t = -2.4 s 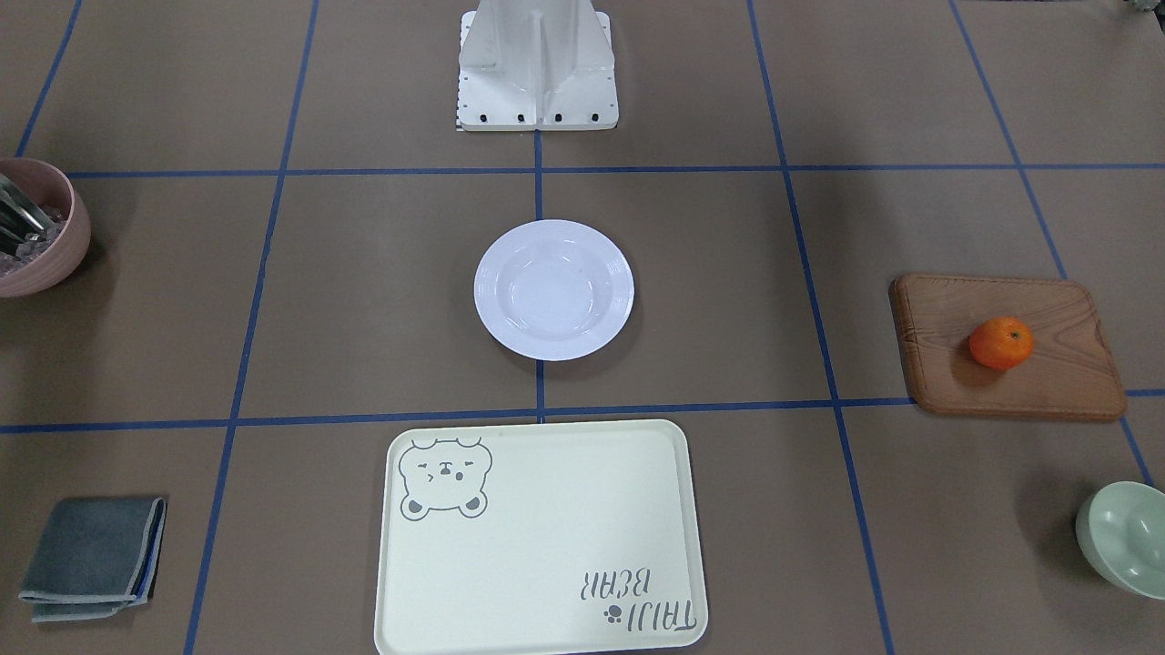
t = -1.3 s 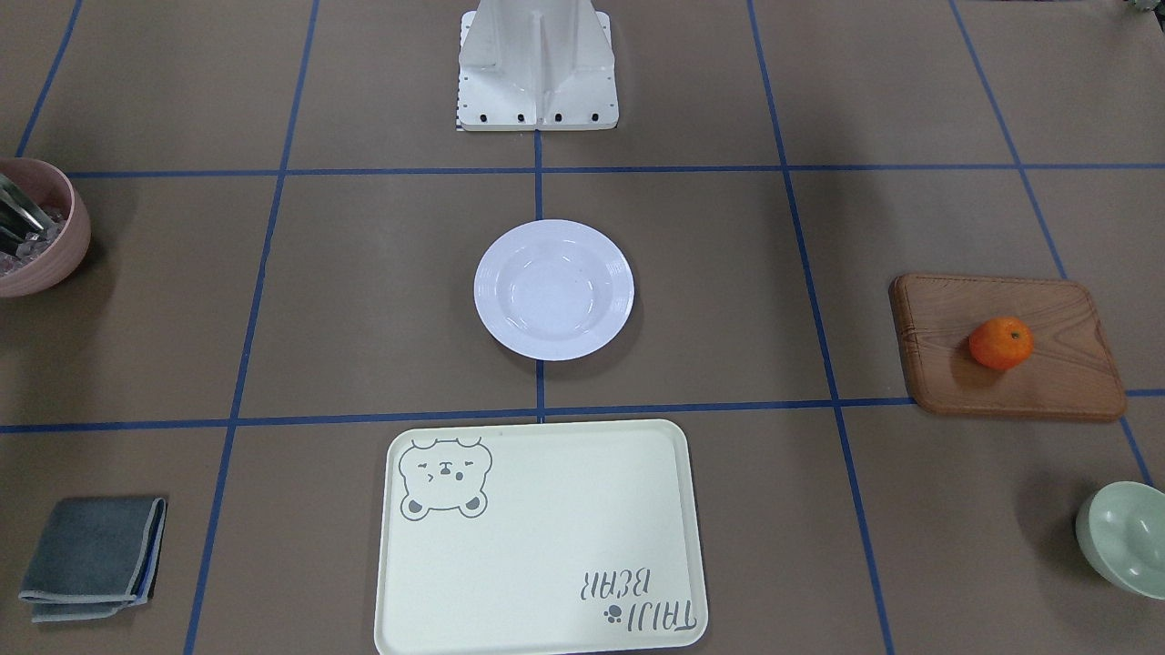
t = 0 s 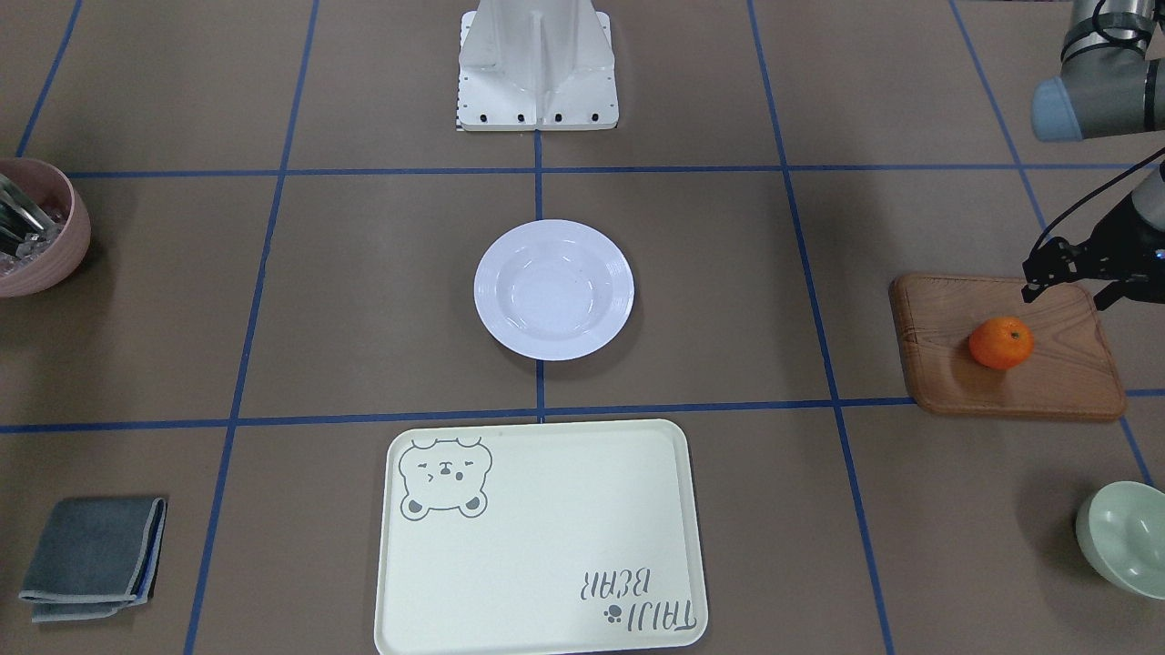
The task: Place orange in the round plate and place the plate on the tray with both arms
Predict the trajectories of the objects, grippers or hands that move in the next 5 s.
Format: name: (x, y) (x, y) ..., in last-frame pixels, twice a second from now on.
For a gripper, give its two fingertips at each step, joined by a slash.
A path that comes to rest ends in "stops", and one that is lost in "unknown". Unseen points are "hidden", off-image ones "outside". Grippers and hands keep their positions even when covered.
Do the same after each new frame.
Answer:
orange: (999, 342) (999, 342) (999, 342) (995, 342) (987, 342) (942, 335) (796, 310) (655, 286) (617, 287) (578, 289) (554, 290)
robot's left gripper: (1103, 291)/(1035, 282) (1080, 330)/(1014, 326) (1047, 337)/(985, 336) (1043, 347)/(982, 347) (1035, 354)/(978, 355) (1001, 354)/(958, 355) (874, 354)/(833, 360) (704, 307)/(659, 319) (609, 267)/(564, 278) (591, 291)/(547, 302) (582, 291)/(538, 301)
robot's right gripper: outside outside outside outside outside outside outside (62, 309)/outside (120, 319)/(37, 343) (139, 321)/(57, 345) (142, 320)/(60, 345)

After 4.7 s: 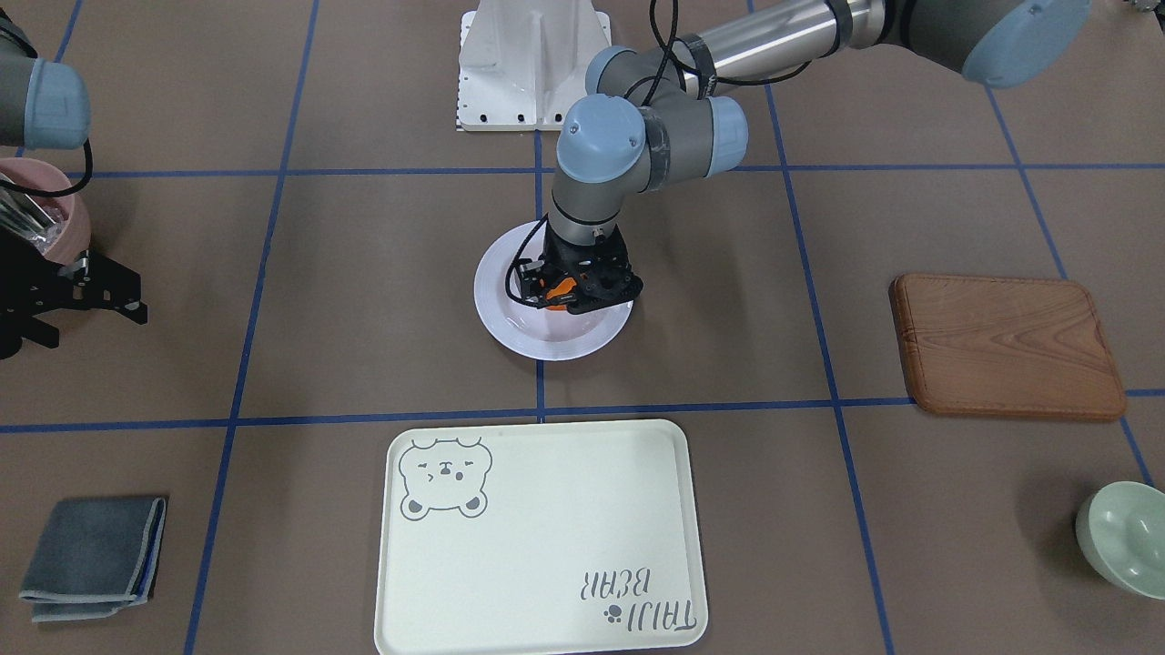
robot's left gripper: (587, 293)/(543, 303) (579, 289)/(535, 299) (588, 282)/(529, 295) (642, 271)/(582, 282) (742, 248)/(676, 252) (837, 255)/(768, 257) (893, 267)/(821, 268) stops
robot's right gripper: (141, 320)/(59, 345) (142, 320)/(60, 345) (149, 322)/(67, 346) (171, 340)/(90, 363) (246, 337)/(171, 355) (371, 308)/(309, 317) (473, 275)/(429, 280) (489, 265)/(464, 271) (492, 263)/(471, 270) (498, 271)/(477, 277) (508, 271)/(493, 275)

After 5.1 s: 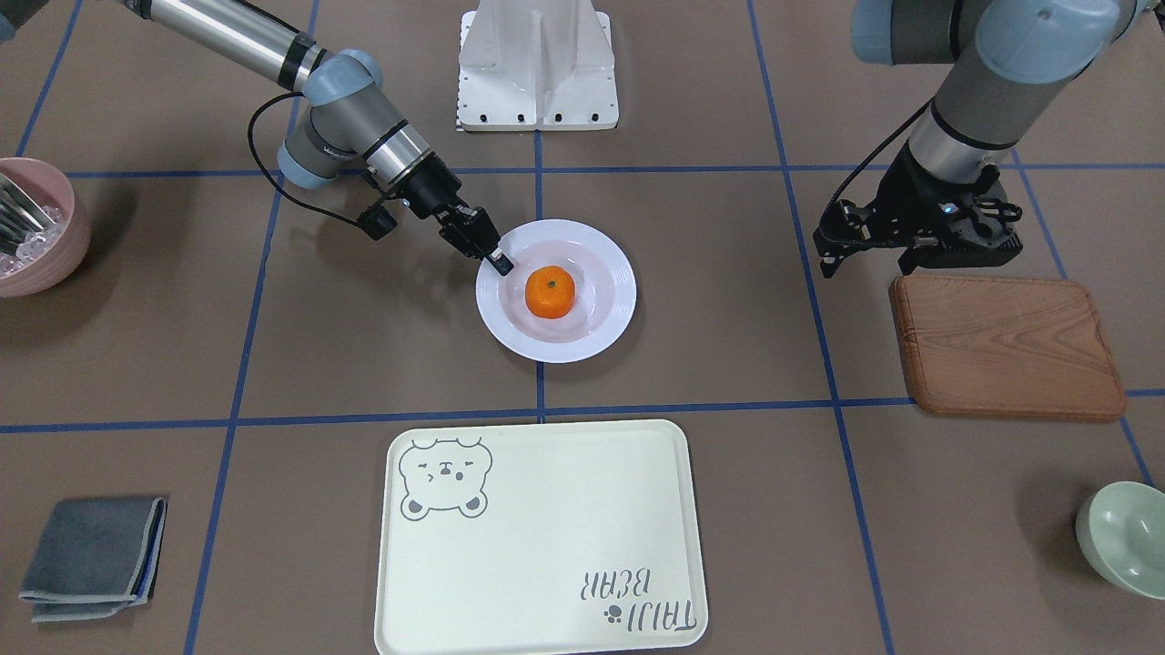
orange: (550, 291) (540, 333) (529, 374) (526, 424) (529, 482) (531, 540) (531, 531) stops
white round plate: (557, 291) (547, 327) (537, 362) (534, 409) (538, 468) (542, 527) stops
robot's left gripper: (900, 269)/(828, 271) (900, 270)/(828, 272) (900, 270)/(828, 272) (900, 270)/(828, 272) (899, 271)/(827, 273) (899, 272)/(827, 275) (896, 272)/(825, 275) (896, 273)/(824, 275) (911, 274)/(839, 276) (998, 279)/(921, 276) (1082, 274)/(1000, 269)
robot's right gripper: (507, 273)/(500, 275) (510, 269)/(508, 270) (490, 297)/(489, 297) (481, 398)/(480, 398) (497, 466)/(495, 465) (510, 479)/(502, 472) (513, 403)/(495, 395) (442, 349)/(429, 344) (319, 377)/(300, 369) (77, 400)/(44, 397) outside

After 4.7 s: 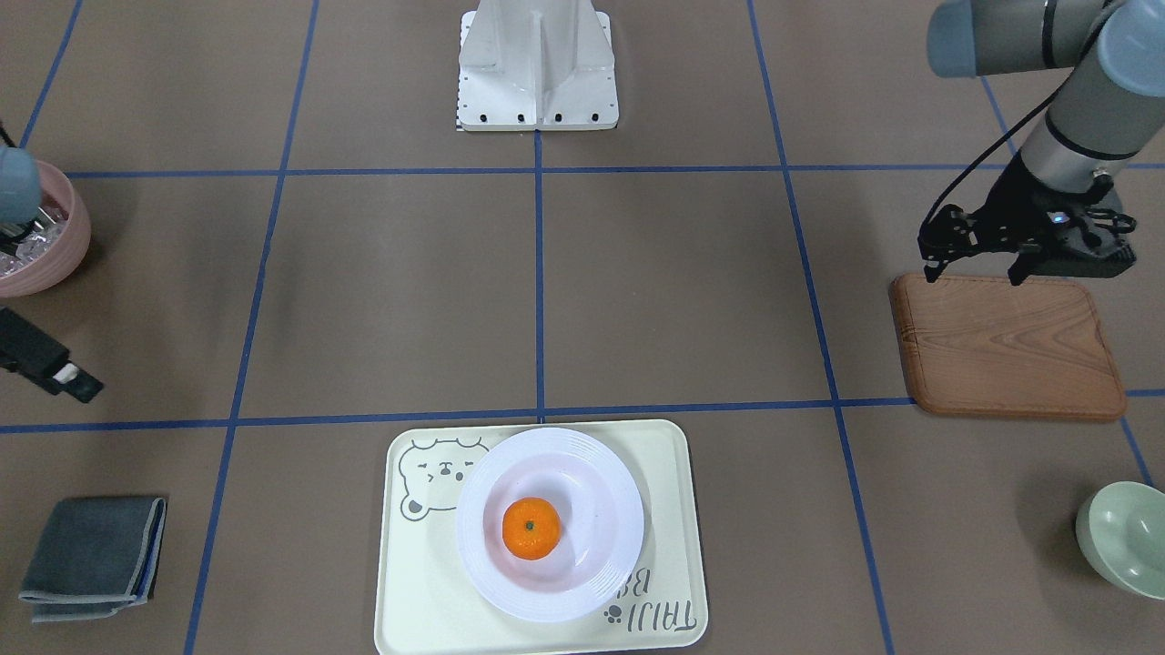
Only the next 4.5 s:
robot's left gripper: (1046, 278)/(966, 273) (1084, 272)/(1002, 265) (1116, 281)/(1036, 269) outside/(1095, 268) outside/(1112, 252) outside/(1120, 246) outside/(1129, 237) outside/(1129, 231) outside/(1128, 218) outside/(1127, 218)

